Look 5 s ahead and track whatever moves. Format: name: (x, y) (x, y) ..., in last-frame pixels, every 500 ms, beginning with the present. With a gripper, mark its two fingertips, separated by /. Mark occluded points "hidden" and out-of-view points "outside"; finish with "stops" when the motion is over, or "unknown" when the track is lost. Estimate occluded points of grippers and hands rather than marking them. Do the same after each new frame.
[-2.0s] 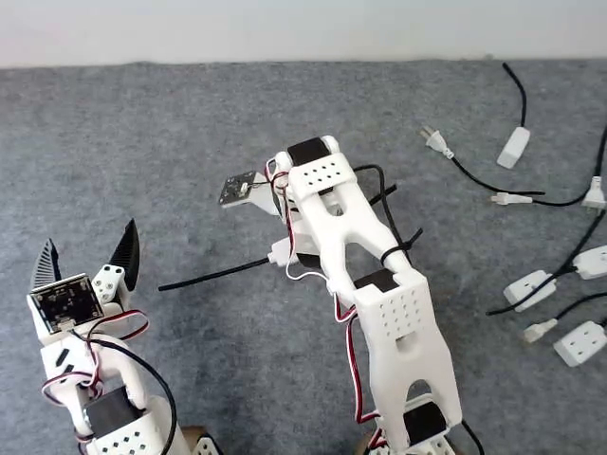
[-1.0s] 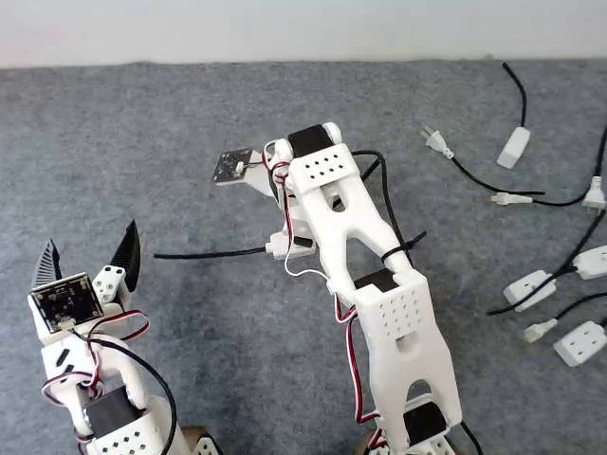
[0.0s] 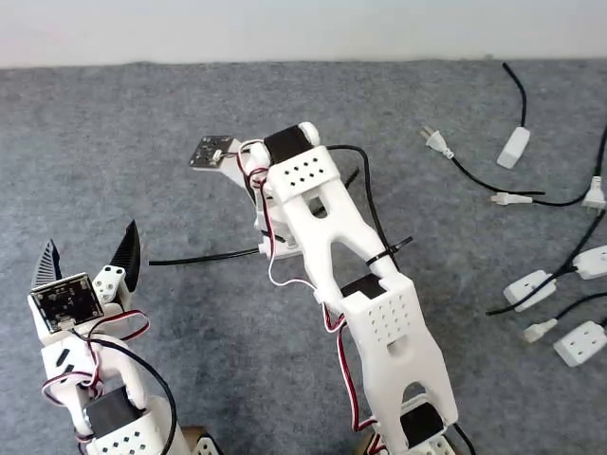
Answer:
right gripper: (286, 243)/(285, 223) (286, 242)/(287, 223) (285, 239)/(293, 223) (284, 237)/(297, 223) (284, 236)/(297, 223) (284, 236)/(298, 222) (297, 225)/(317, 209) (285, 236)/(298, 223) (290, 244)/(297, 226) (293, 250)/(297, 229) (292, 251)/(297, 230)

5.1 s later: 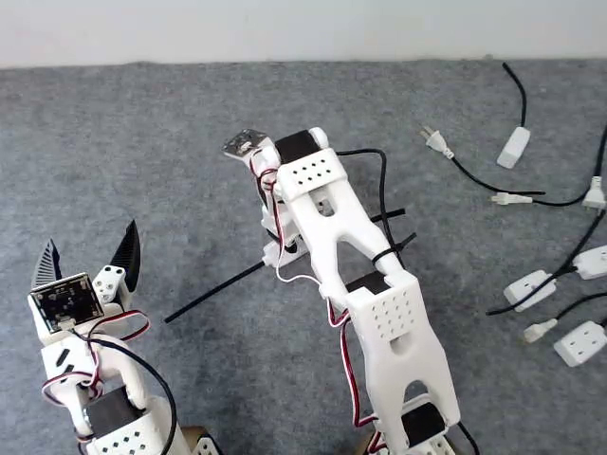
white plug with black cord: (297, 236) (289, 233) (286, 232) stops
left gripper: (50, 238)/(133, 219) (50, 238)/(133, 219) (50, 238)/(133, 219) (50, 238)/(133, 219) (58, 237)/(140, 220) (77, 222)/(163, 215) (98, 225)/(186, 230) (120, 246)/(204, 261) (150, 270)/(229, 290) (180, 288)/(253, 313) (190, 301)/(261, 330)
right gripper: (291, 250)/(297, 229) (282, 244)/(291, 227) (278, 242)/(289, 226) (277, 242)/(289, 225) (266, 233)/(293, 210) (260, 197)/(309, 166) (283, 201)/(346, 162) (321, 240)/(394, 194) (367, 278)/(426, 239) (375, 308)/(437, 261) (376, 327)/(434, 288)

